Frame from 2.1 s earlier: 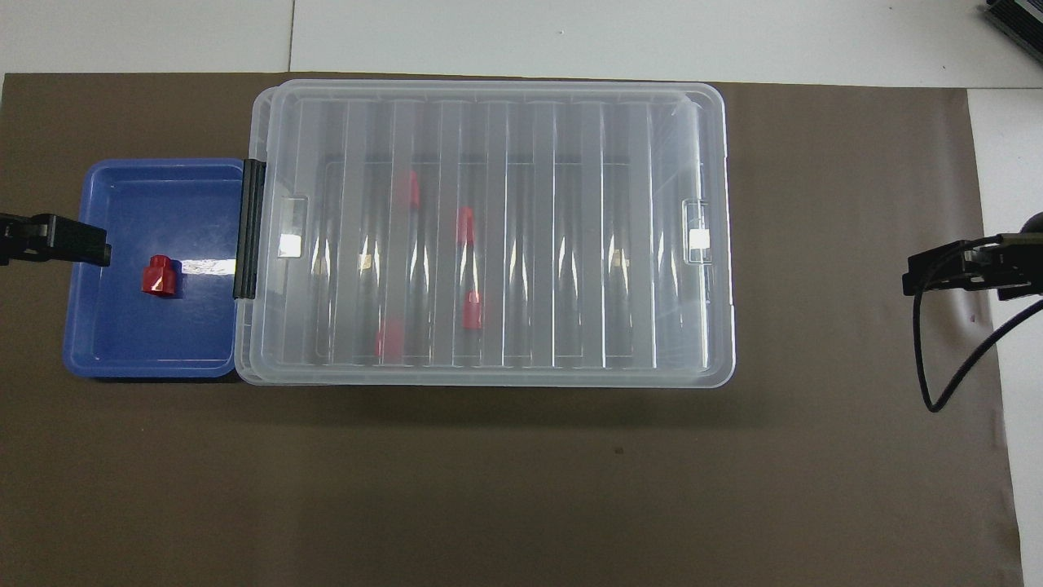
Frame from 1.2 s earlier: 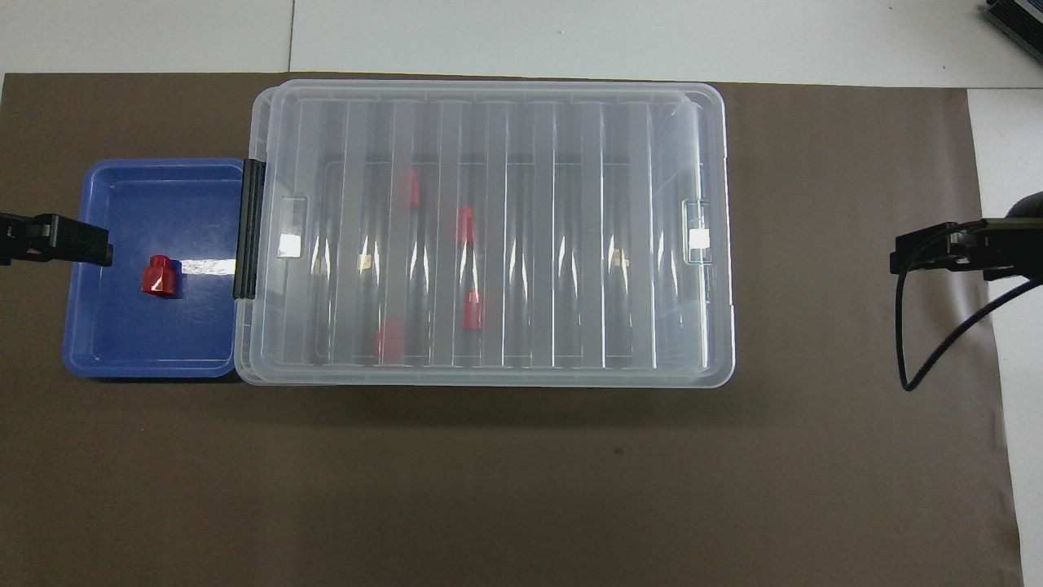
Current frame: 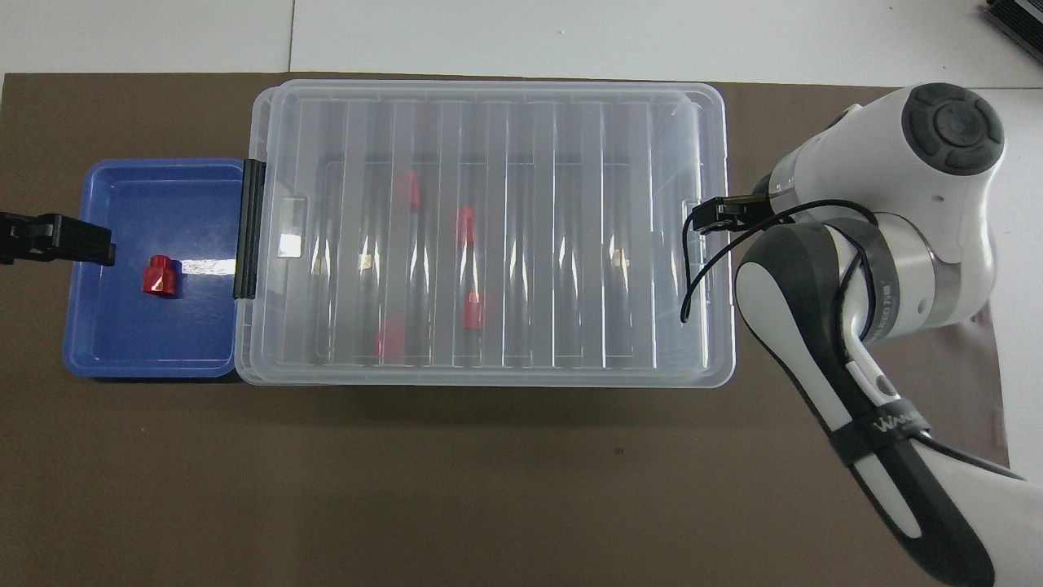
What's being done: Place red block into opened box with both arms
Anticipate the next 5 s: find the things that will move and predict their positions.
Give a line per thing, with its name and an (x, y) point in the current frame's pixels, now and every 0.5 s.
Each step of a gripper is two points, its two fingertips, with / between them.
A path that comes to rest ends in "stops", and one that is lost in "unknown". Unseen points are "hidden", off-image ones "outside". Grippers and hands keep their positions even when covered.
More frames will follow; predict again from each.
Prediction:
clear plastic lid: (494, 233) (506, 232) (538, 232) (557, 232) (598, 233) (618, 233) (629, 234) (640, 235) (646, 235) stops
red block: (160, 277) (160, 277) (160, 277) (160, 277) (160, 277) (160, 277) (160, 277) (161, 277) (158, 275) (157, 251) (195, 220)
robot's left gripper: (101, 253)/(6, 252) (101, 249)/(6, 248) (93, 243)/outside (106, 244)/(24, 251) (149, 259)/(80, 267) (168, 256)/(105, 264) (181, 272)/(122, 281) (182, 279)/(141, 286) (166, 278)/(144, 281) (163, 235)/(141, 244) (194, 195)/(175, 215)
robot's right gripper: (772, 225)/(706, 226) (791, 222)/(724, 223) (823, 221)/(754, 222) (859, 224)/(788, 223) (888, 229)/(816, 226) (909, 232)/(835, 228) (926, 235)/(852, 230) (933, 238)/(858, 233) (941, 238)/(864, 234) (947, 238)/(870, 234) (955, 228)/(875, 220)

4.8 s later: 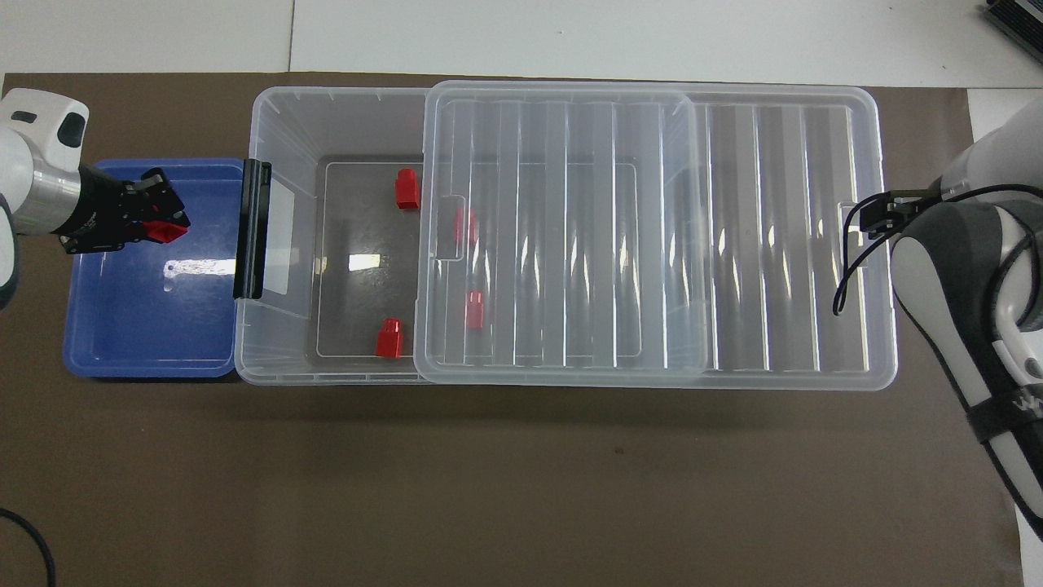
red block: (160, 225) (234, 215) (301, 221) (345, 252) (365, 260) stops
robot's left gripper: (181, 215)/(159, 230) (254, 192)/(236, 212) (360, 231)/(340, 246) (358, 254)/(337, 264) (372, 259)/(353, 268) (377, 258)/(342, 274) (377, 243)/(331, 276) (353, 238)/(318, 290) (308, 200)/(283, 269) (190, 218)/(128, 280) (173, 231)/(102, 283)
robot's right gripper: (955, 234)/(876, 231) (979, 238)/(896, 225) (1020, 282)/(929, 267) (1013, 284)/(923, 269) (993, 283)/(904, 272) (994, 284)/(904, 272) (992, 286)/(903, 274) (991, 280)/(915, 276) (992, 262)/(990, 262) (963, 244)/(962, 244) (907, 233)/(907, 233)

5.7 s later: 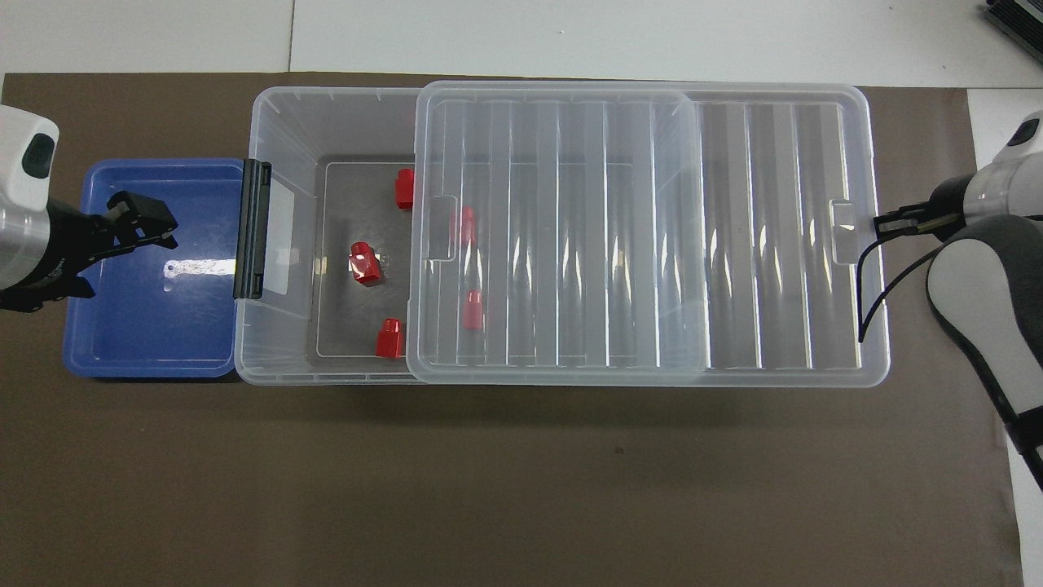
clear plastic lid: (645, 233) (625, 233) (604, 233) (583, 233) (562, 233) (541, 233) (520, 233) (502, 233) (492, 233) stops
robot's left gripper: (162, 239)/(85, 284) (161, 241)/(83, 284) (161, 241)/(83, 284) (158, 246)/(75, 282) (158, 247)/(74, 281) (157, 249)/(72, 280) (155, 253)/(68, 277) (155, 253)/(68, 277) (154, 257)/(65, 275) (113, 278)/(23, 276) (129, 279)/(42, 277)
robot's right gripper: (876, 224)/(875, 224) (876, 224)/(875, 224) (872, 224)/(871, 224) (858, 223)/(857, 223) (813, 224)/(813, 224) (777, 229)/(776, 229) (749, 235)/(749, 235) (735, 238)/(735, 238) (725, 240)/(725, 240) (754, 239)/(754, 239) (878, 243)/(845, 246)

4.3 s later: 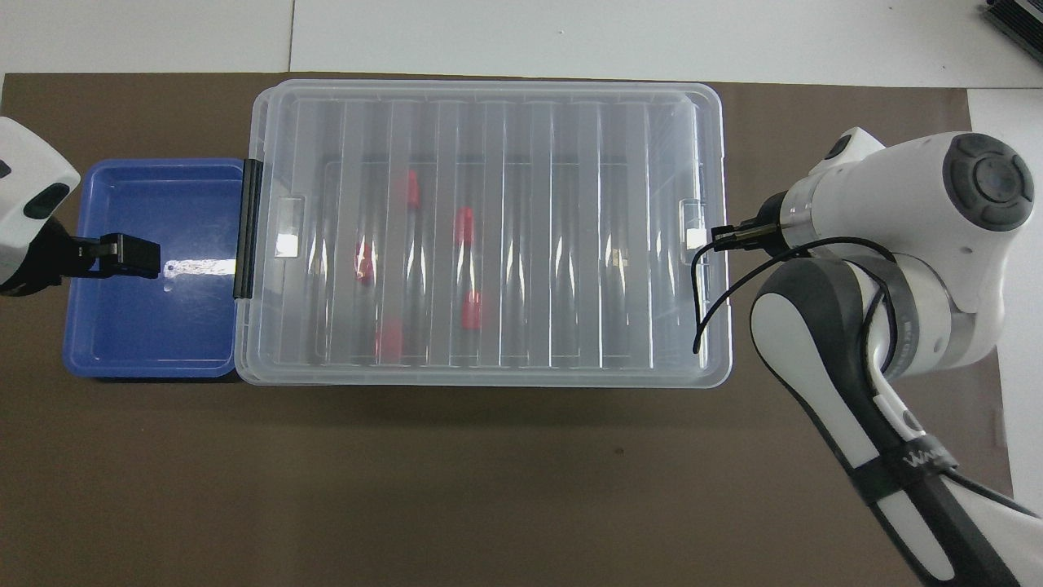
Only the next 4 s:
robot's right gripper: (729, 240)/(728, 240) (818, 239)/(813, 240) (977, 262)/(902, 260) (1034, 291)/(944, 282) (1018, 290)/(929, 283) stops

